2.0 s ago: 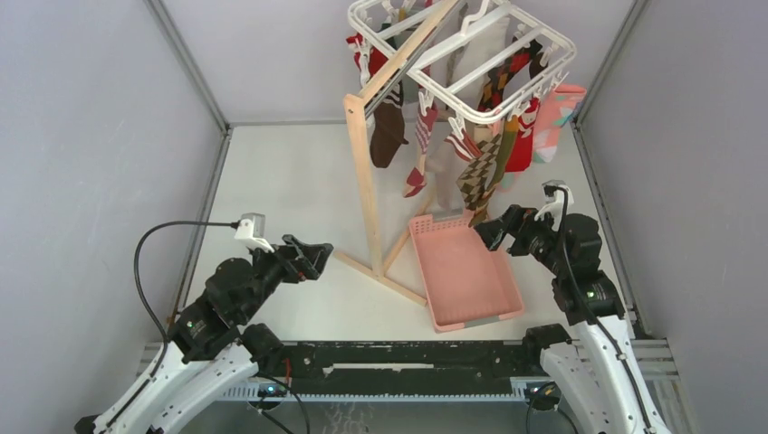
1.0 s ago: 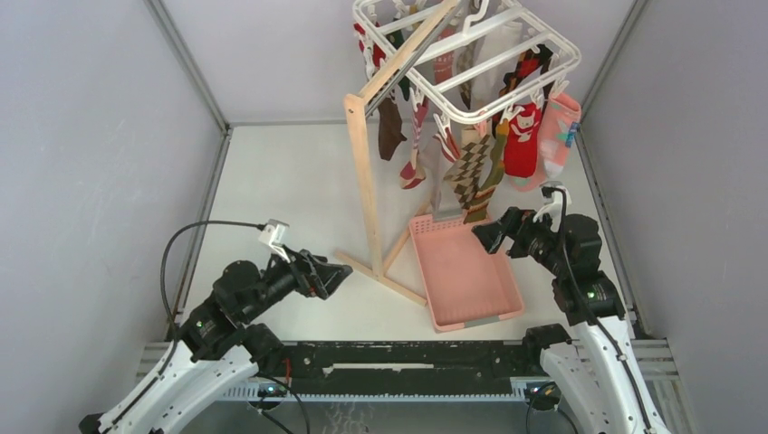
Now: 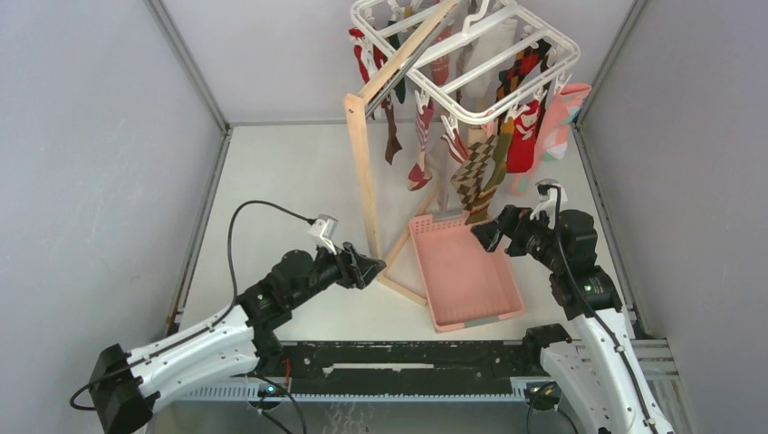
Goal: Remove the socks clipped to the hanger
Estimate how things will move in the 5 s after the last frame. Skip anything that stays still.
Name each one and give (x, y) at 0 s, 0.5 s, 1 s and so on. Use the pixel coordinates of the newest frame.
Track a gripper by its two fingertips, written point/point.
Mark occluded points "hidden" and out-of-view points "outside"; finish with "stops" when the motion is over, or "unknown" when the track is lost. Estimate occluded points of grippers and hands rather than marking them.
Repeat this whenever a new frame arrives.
wooden hanging stand: (402, 134) (400, 133) (389, 127) (368, 120) (359, 117) (356, 116) (357, 115) (356, 109) (348, 102) (345, 98) (345, 92)
white clip hanger: (464, 43) (462, 42) (457, 39) (444, 40) (433, 43) (435, 43) (434, 41) (434, 37) (422, 35) (409, 35) (401, 33)
pink patterned sock: (553, 128) (550, 122) (546, 121) (529, 131) (510, 142) (509, 151) (502, 151) (503, 144) (489, 143) (463, 154) (453, 155)
olive striped sock: (493, 171) (491, 171) (487, 169) (471, 171) (447, 174) (443, 173) (437, 172) (437, 169) (427, 164) (396, 155) (385, 152)
robot's left gripper: (367, 257)/(384, 262) (368, 249)/(386, 250) (353, 243)/(373, 241) (315, 231)/(337, 223) (300, 233)/(319, 224) (303, 247)/(306, 246) (328, 263)/(328, 263) (320, 251)/(320, 251) (298, 236)/(298, 236) (285, 230)/(299, 225) (324, 208)/(325, 208)

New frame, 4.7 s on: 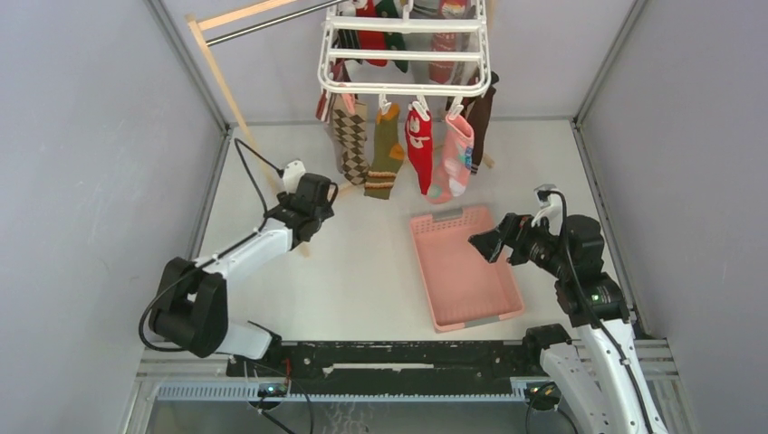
wooden hanging stand: (343, 96) (346, 89) (350, 83) (355, 78) (361, 75) stops
white clip hanger: (404, 35) (400, 33) (395, 30) (393, 29) stops
pink patterned sock: (454, 158) (453, 153) (453, 147) (451, 145) (450, 144) (446, 147) (445, 147) (449, 146) (445, 143) stops
robot's left gripper: (301, 215)/(320, 207) (329, 208)/(331, 208) (316, 185)/(318, 183) (312, 163)/(316, 161) (305, 144)/(309, 141) (303, 157)/(311, 151) (300, 179)/(316, 167) (306, 174)/(309, 172) (300, 160)/(304, 157) (295, 168)/(305, 160) (298, 181)/(315, 169)
robot's right gripper: (470, 238)/(495, 236) (470, 239)/(495, 236) (468, 236)/(493, 234) (466, 233)/(491, 232) (465, 232)/(490, 232) (446, 244)/(471, 241) (425, 256)/(452, 250) (414, 253)/(441, 246) (412, 258)/(438, 250) (411, 254)/(429, 248) (412, 263)/(417, 260)

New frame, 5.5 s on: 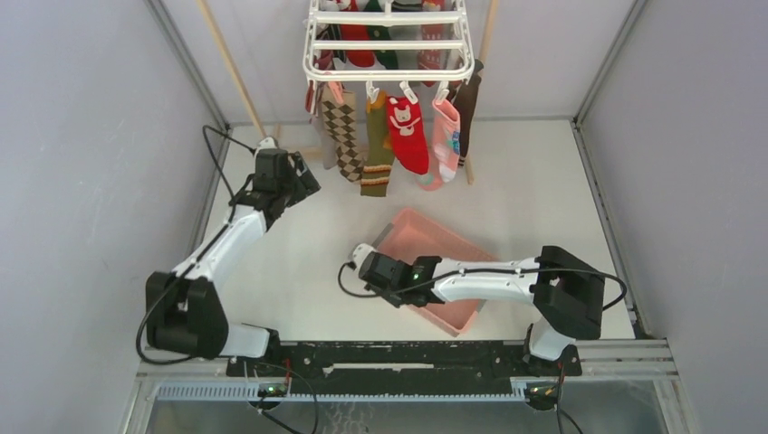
pink plastic basket: (433, 271) (404, 270) (397, 269) (397, 269) (398, 268) (399, 265) (403, 257) stops
robot's left gripper: (292, 196)/(315, 183) (285, 214)/(310, 201) (283, 213)/(312, 198) (306, 238)/(331, 230) (310, 250)/(333, 244) (313, 241)/(336, 235) (317, 226)/(340, 221) (295, 217)/(327, 206) (297, 205)/(328, 196) (307, 212)/(337, 206) (312, 214)/(342, 209)
robot's right gripper: (392, 291)/(392, 291) (371, 305)/(374, 288) (393, 246)/(422, 224) (449, 251)/(474, 250) (449, 265)/(463, 266) (450, 238)/(461, 240) (449, 226)/(461, 227) (451, 208)/(481, 209) (447, 182)/(476, 180) (437, 174)/(464, 170) (432, 167)/(444, 165)

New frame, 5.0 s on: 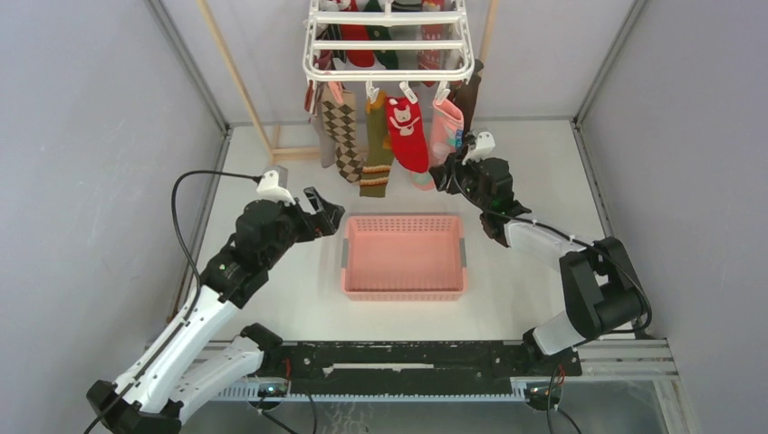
pink patterned sock: (443, 143) (440, 139) (445, 152) (448, 167) (448, 171) stops
robot's left gripper: (312, 214)/(342, 209) (318, 213)/(348, 210) (325, 199)/(355, 198) (348, 164)/(377, 166) (389, 128)/(418, 131) (424, 106)/(452, 108) (431, 105)/(455, 105) (437, 93)/(459, 93) (442, 93)/(462, 93) (445, 88)/(460, 87) (447, 86)/(453, 86)
robot's right gripper: (432, 168)/(445, 165) (443, 165)/(446, 164) (446, 181)/(448, 180) (445, 199)/(447, 198) (444, 204)/(446, 203) stops

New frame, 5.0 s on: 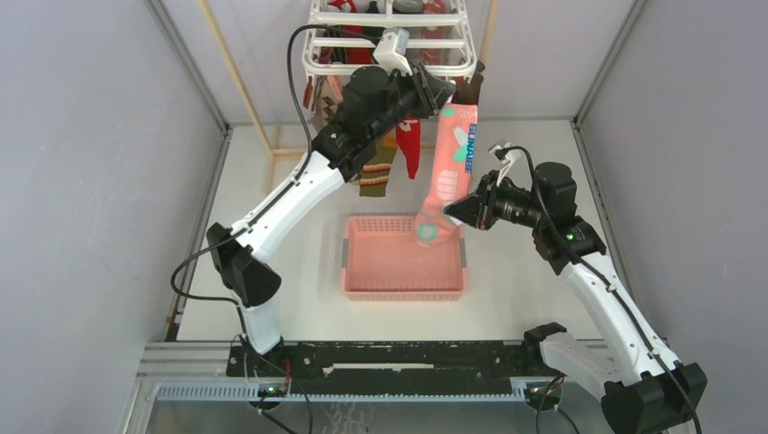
pink patterned sock: (450, 174) (448, 181) (449, 204) (451, 233) (444, 233) (430, 235) (426, 237) (409, 243) (393, 251) (384, 259) (386, 259)
robot's left gripper: (447, 86)/(454, 86) (445, 86)/(450, 85) (444, 86)/(450, 86) (432, 105)/(456, 105) (414, 120)/(444, 121) (410, 139)/(442, 142) (387, 156)/(419, 160) (349, 188)/(381, 192) (330, 205)/(363, 208) (330, 213)/(362, 216) (326, 216)/(359, 218)
robot's right gripper: (446, 208)/(448, 207) (446, 210)/(447, 210) (444, 220)/(445, 219) (443, 220)/(444, 220) (437, 223)/(438, 222) (433, 224)/(435, 224) (430, 226)/(432, 226) (409, 232)/(410, 231) (382, 240)/(384, 239) (375, 254)/(378, 253) (372, 267)/(386, 261)

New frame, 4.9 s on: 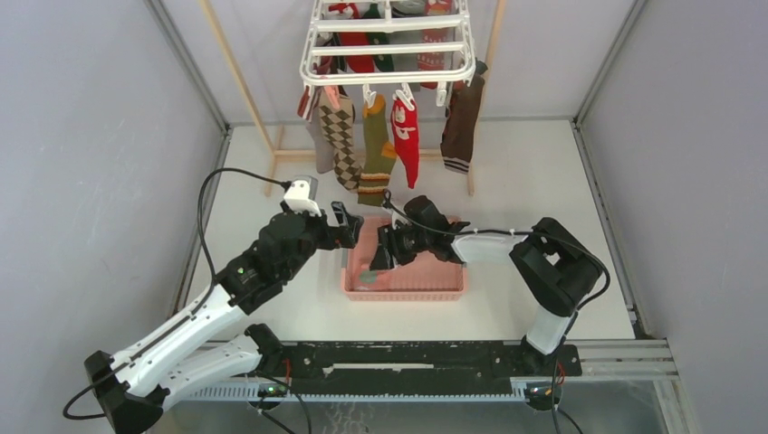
robot's right gripper: (370, 268)/(381, 263) (381, 258)/(400, 248) (387, 254)/(395, 250) (382, 266)/(392, 261) (378, 236)/(396, 226) (387, 207)/(409, 197) (378, 198)/(397, 191) (371, 192)/(388, 186) (367, 186)/(379, 181) (376, 195)/(377, 194) (376, 202)/(376, 202)

